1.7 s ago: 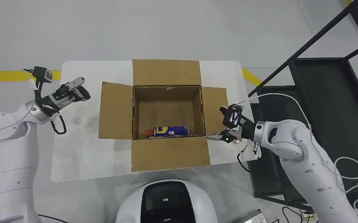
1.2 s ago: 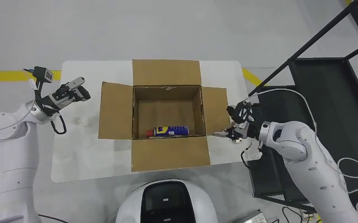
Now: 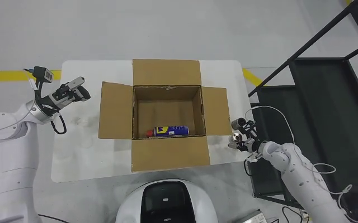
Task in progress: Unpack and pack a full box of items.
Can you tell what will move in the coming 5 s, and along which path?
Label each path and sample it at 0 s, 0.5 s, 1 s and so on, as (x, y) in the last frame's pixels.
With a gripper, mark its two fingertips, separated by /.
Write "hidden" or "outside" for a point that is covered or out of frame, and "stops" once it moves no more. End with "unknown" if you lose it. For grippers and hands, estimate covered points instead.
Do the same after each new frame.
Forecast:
round metal flange: (237, 138) (237, 138) (239, 135) (247, 125) (239, 119) (219, 115) (199, 111) (187, 111) (180, 114) (176, 116) (177, 116)
robot's right gripper: (227, 146)/(246, 134) (227, 143)/(244, 132) (232, 137)/(239, 133) (244, 129)/(252, 124) (227, 115)/(234, 108) (193, 113)/(197, 103) (192, 113)/(197, 103) (176, 113)/(178, 104) (173, 117)/(176, 108) (172, 120)/(175, 112) (169, 125)/(176, 100)

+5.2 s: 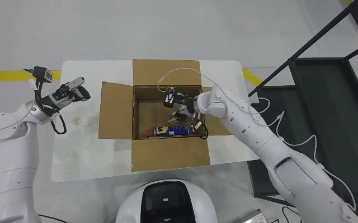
dark metal cylinder: hidden hidden (238, 124) (238, 124) (238, 124) (238, 123) (240, 117) (220, 106) (189, 103) (179, 105) (169, 106)
robot's right gripper: (169, 125)/(177, 97) (203, 128)/(217, 98) (214, 126)/(231, 99) (234, 125)/(253, 111) (229, 129)/(248, 118) (229, 127)/(247, 118) (232, 119)/(239, 115) (229, 98)/(238, 90) (178, 112)/(183, 101) (175, 112)/(180, 101) (163, 110)/(168, 99)

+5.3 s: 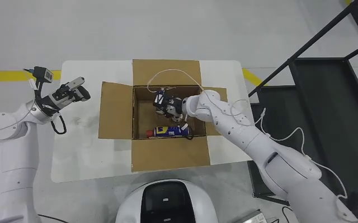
robot's left gripper: (90, 90)/(82, 79) (90, 90)/(82, 79) (91, 92)/(84, 80) (102, 99)/(97, 86) (114, 90)/(107, 78) (126, 83)/(119, 72) (143, 89)/(142, 78) (149, 98)/(154, 91) (145, 92)/(149, 84) (127, 76)/(128, 64) (122, 70)/(122, 54)
robot's right gripper: (156, 113)/(160, 103) (157, 116)/(160, 106) (158, 122)/(163, 96) (169, 124)/(172, 96) (176, 127)/(181, 100) (177, 125)/(183, 99) (221, 99)/(226, 94) (221, 105)/(225, 107) (216, 106)/(206, 102) (182, 115)/(186, 107) (176, 118)/(182, 106)

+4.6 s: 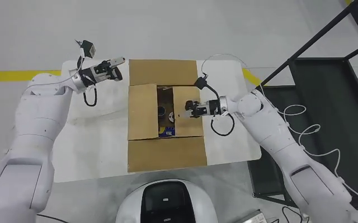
cardboard box: (166, 115) (166, 115) (166, 115) (166, 115) (166, 115) (165, 113) (165, 109) (165, 104) (165, 103) (166, 108) (166, 114)
robot's left gripper: (124, 72)/(123, 59) (121, 68)/(122, 54) (121, 68)/(122, 54) (126, 67)/(133, 54) (130, 69)/(139, 55) (132, 65)/(136, 47) (132, 69)/(131, 55) (126, 70)/(128, 55) (133, 71)/(136, 52) (136, 66)/(130, 48) (141, 82)/(137, 68)
robot's right gripper: (179, 116)/(185, 107) (179, 119)/(182, 106) (181, 119)/(182, 107) (191, 111)/(190, 110) (209, 115)/(212, 125) (198, 139)/(201, 150) (204, 137)/(196, 152) (198, 118)/(192, 131) (195, 116)/(192, 126) (196, 113)/(194, 123) (196, 109)/(195, 118)

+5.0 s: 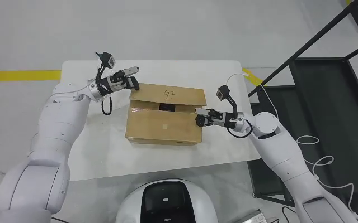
robot's left gripper: (141, 82)/(137, 68) (140, 89)/(141, 79) (136, 86)/(134, 76) (127, 93)/(122, 86) (125, 91)/(121, 84) (119, 89)/(111, 81) (114, 103)/(97, 92) (114, 104)/(96, 92) (116, 119)/(94, 108) (117, 116)/(101, 102) (111, 115)/(97, 103)
robot's right gripper: (196, 109)/(195, 118) (195, 103)/(194, 113) (189, 97)/(192, 110) stops

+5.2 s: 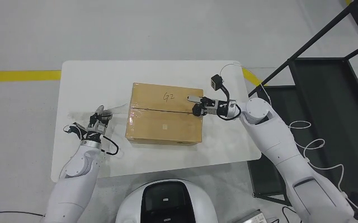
clear tape strip: (99, 113) (101, 104) (117, 103) (132, 103) (138, 106) (141, 108) (143, 108) (150, 107) (156, 106) (157, 104) (158, 103)
robot's left gripper: (107, 110)/(101, 104) (101, 96)/(101, 96) (126, 92)/(126, 92) (147, 96)/(147, 96) (155, 102)/(155, 102) (152, 103)/(160, 99) (151, 105)/(163, 98) (162, 106)/(174, 99) (168, 104)/(179, 96) (157, 99)/(167, 90) (162, 100)/(171, 94)
robot's right gripper: (189, 97)/(192, 109) (189, 97)/(192, 109) (189, 97)/(192, 109) (189, 97)/(192, 109) (189, 97)/(192, 109) (189, 97)/(192, 109) (189, 97)/(192, 109) (189, 97)/(192, 109) (190, 95)/(193, 108) (202, 94)/(202, 108) (202, 97)/(201, 110)

